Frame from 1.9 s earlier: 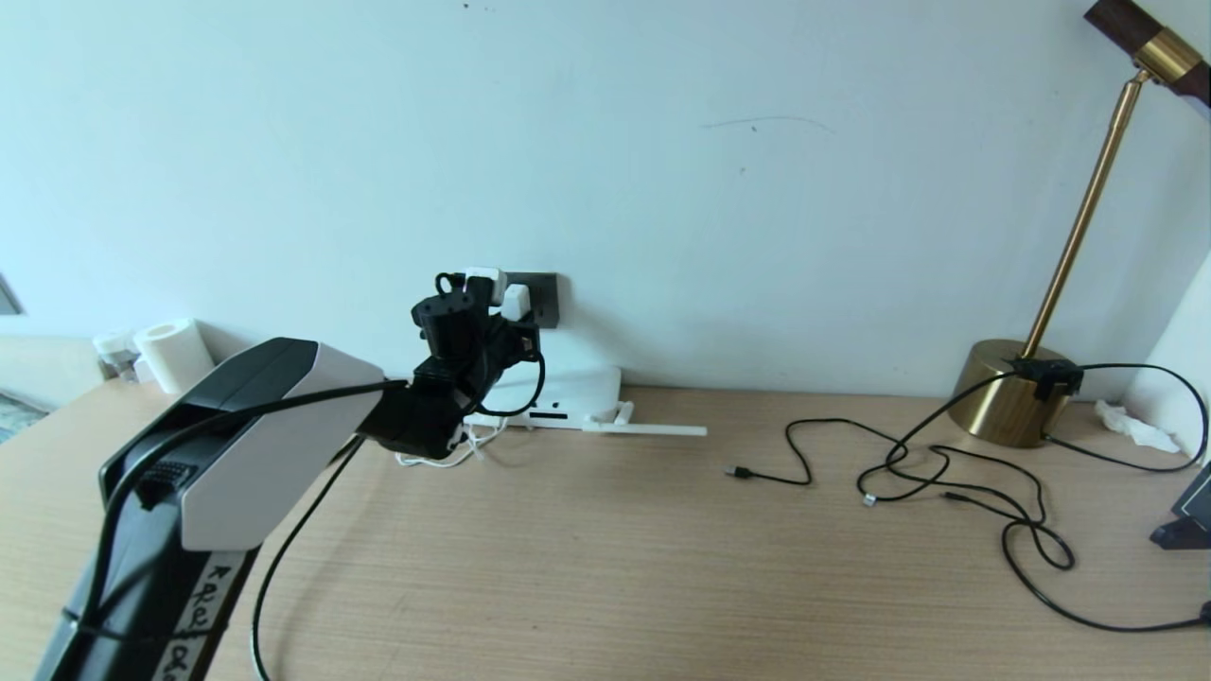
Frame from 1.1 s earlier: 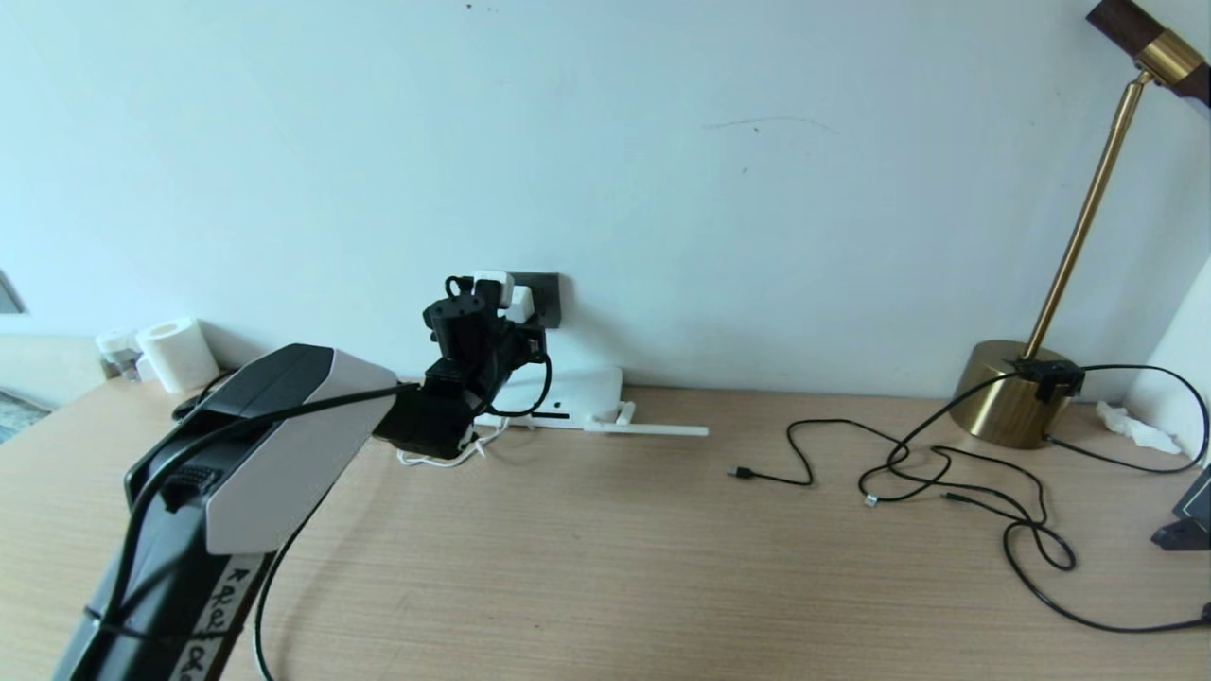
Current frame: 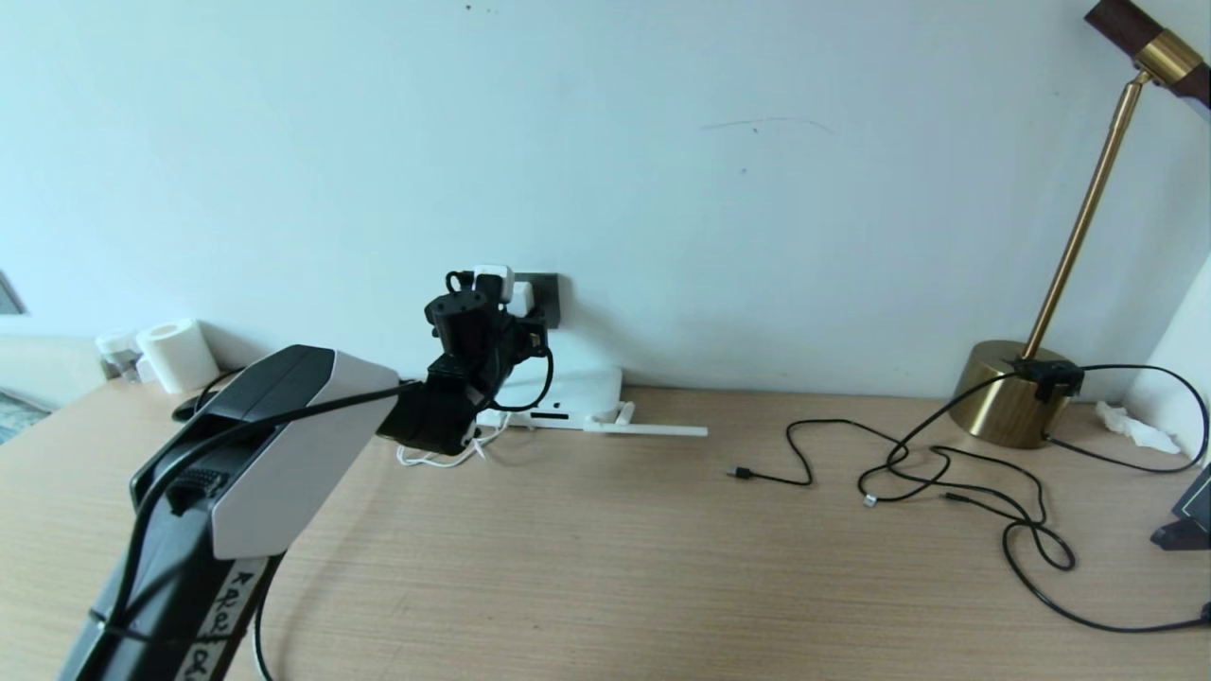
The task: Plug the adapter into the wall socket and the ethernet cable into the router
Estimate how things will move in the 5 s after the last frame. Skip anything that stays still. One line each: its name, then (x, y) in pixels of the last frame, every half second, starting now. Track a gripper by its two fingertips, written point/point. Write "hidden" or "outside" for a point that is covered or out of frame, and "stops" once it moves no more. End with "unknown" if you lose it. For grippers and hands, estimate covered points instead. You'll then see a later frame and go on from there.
robot's left gripper: (525, 301)/(544, 303) (525, 301)/(544, 304) (525, 301)/(544, 304) (525, 307)/(543, 310) (518, 306)/(550, 310) (506, 305)/(557, 312) (478, 271)/(546, 280) (454, 218)/(529, 227) (418, 420)/(421, 422) outside outside

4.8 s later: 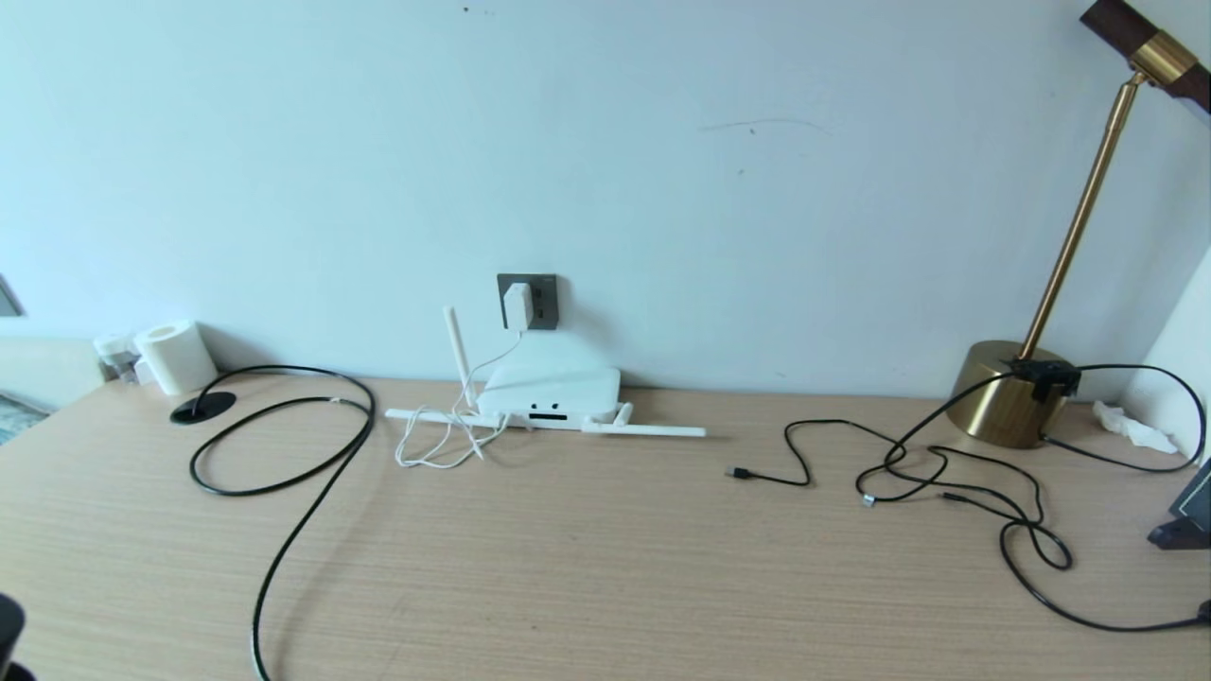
robot's left gripper: outside (397, 646)/outside (464, 600)/outside (462, 619)/outside (443, 652)/outside (453, 644)/outside (460, 643)/outside (462, 647)/outside (452, 679)/outside outside outside

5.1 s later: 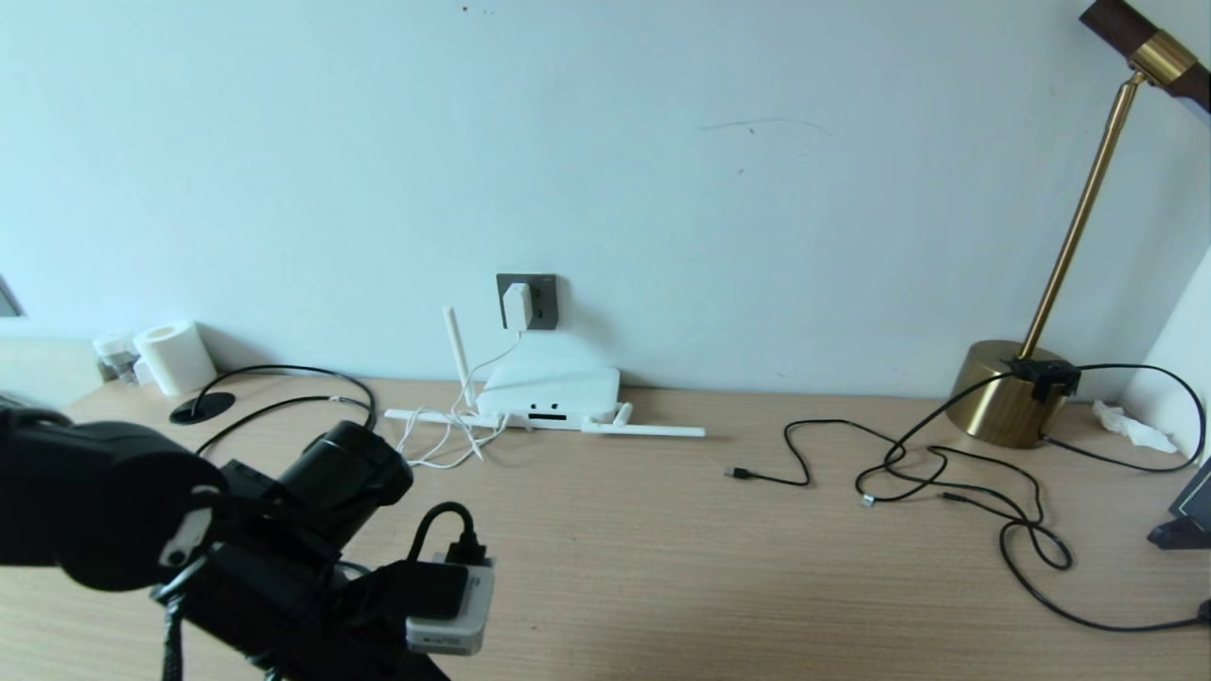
black ethernet cable: (301, 477) (310, 480) (319, 484) (351, 461) (364, 437) (382, 452) (410, 445) (434, 441) (447, 442) (457, 446) (455, 450)
robot's left gripper: outside (476, 671)/(475, 676) (500, 655)/(500, 660) (545, 502)/(546, 505) (589, 444)/(590, 446) (635, 481)/(636, 485) (701, 436)/(702, 439) (763, 450)/(764, 454) (776, 446)/(777, 449) (788, 445)/(790, 449) (787, 450)/(788, 454)
robot's right gripper: outside outside outside outside outside (1140, 532)/(1139, 535) (931, 422)/(954, 439) (836, 409)/(873, 425) (810, 430)/(850, 443) (789, 442)/(829, 451) (788, 448)/(829, 455)

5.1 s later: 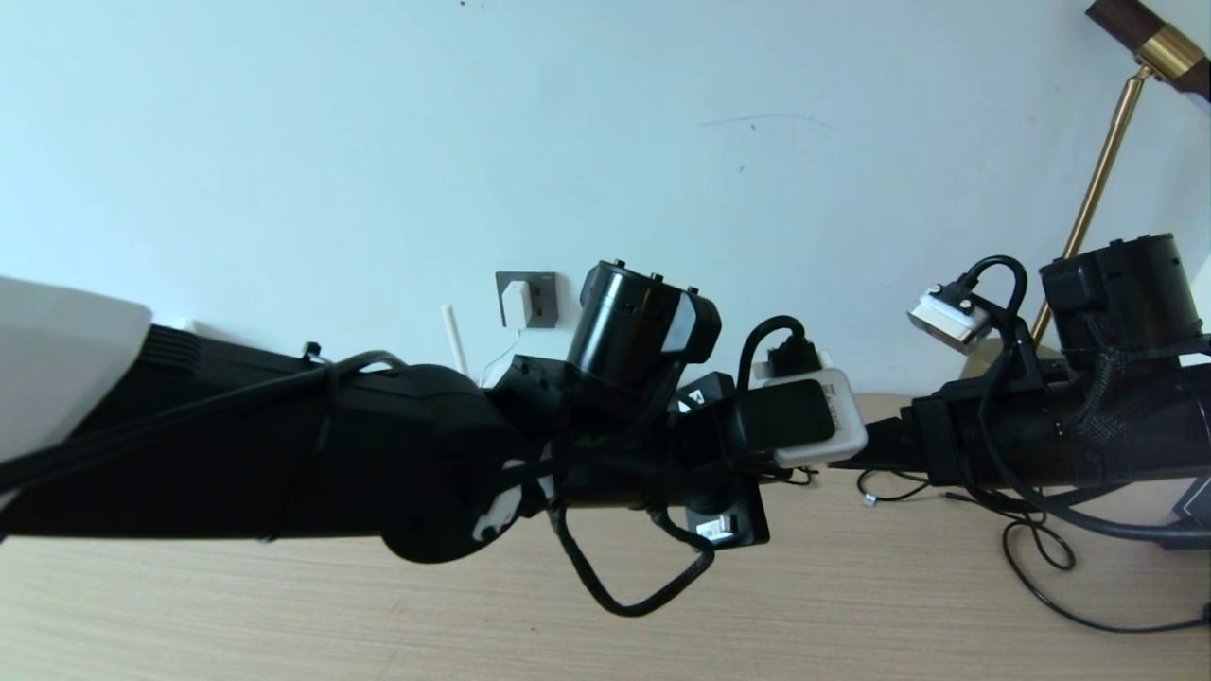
black ethernet cable: (454, 450) (451, 452) (450, 452) (453, 454) (456, 456) (460, 458) (462, 458) (463, 453) (460, 439) (453, 428) (441, 421)
robot's left gripper: (784, 453)/(785, 457) (776, 457)/(777, 461) (779, 452)/(781, 456) (779, 462)/(780, 466) (792, 466)/(793, 470) (796, 467)/(797, 471) (800, 461)/(801, 466) (796, 432)/(816, 511) (737, 403)/(770, 530) (549, 302)/(619, 411) (548, 264)/(626, 371)
robot's right gripper: (790, 449)/(830, 456) (797, 454)/(836, 461) (799, 459)/(838, 465) (800, 458)/(838, 464) (807, 463)/(829, 466) (807, 472)/(811, 472) (808, 478)/(812, 478) (810, 481)/(814, 481) (803, 436)/(807, 440) (789, 387)/(791, 397) (761, 361)/(763, 373)

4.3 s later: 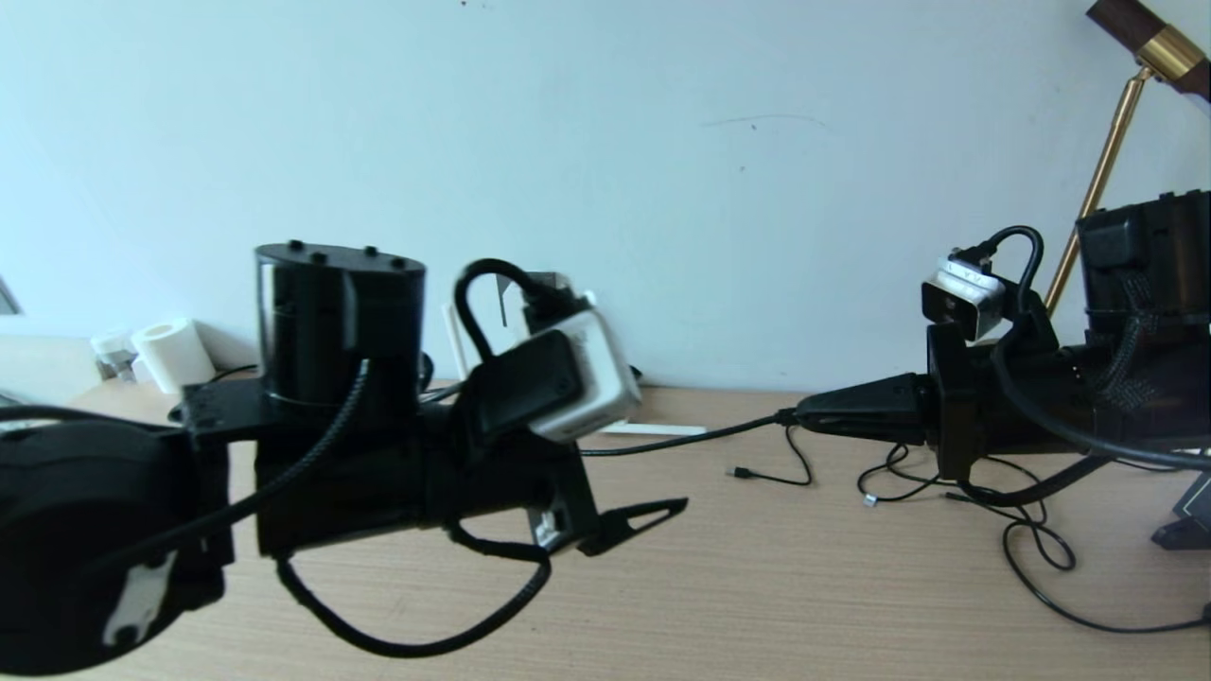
black ethernet cable: (458, 431) (446, 425) (435, 418) (426, 412) (426, 409) (412, 407) (399, 406) (386, 405) (381, 406) stops
robot's left gripper: (632, 368)/(677, 494) (526, 258)/(609, 363) (561, 281)/(636, 389) (567, 292)/(643, 393) (608, 311)/(676, 423) (613, 279)/(685, 414) (567, 268)/(640, 421) (566, 273)/(635, 429) (568, 275)/(637, 429) (568, 301)/(632, 452) (567, 292)/(633, 446)
robot's right gripper: (802, 409)/(805, 416) (770, 388)/(772, 399) (747, 349)/(749, 361) (741, 348)/(743, 360) (748, 336)/(750, 349) (707, 316)/(710, 331) (664, 330)/(667, 345) (654, 322)/(658, 337) (643, 325)/(647, 340) (631, 331)/(635, 347) (619, 341)/(624, 357)

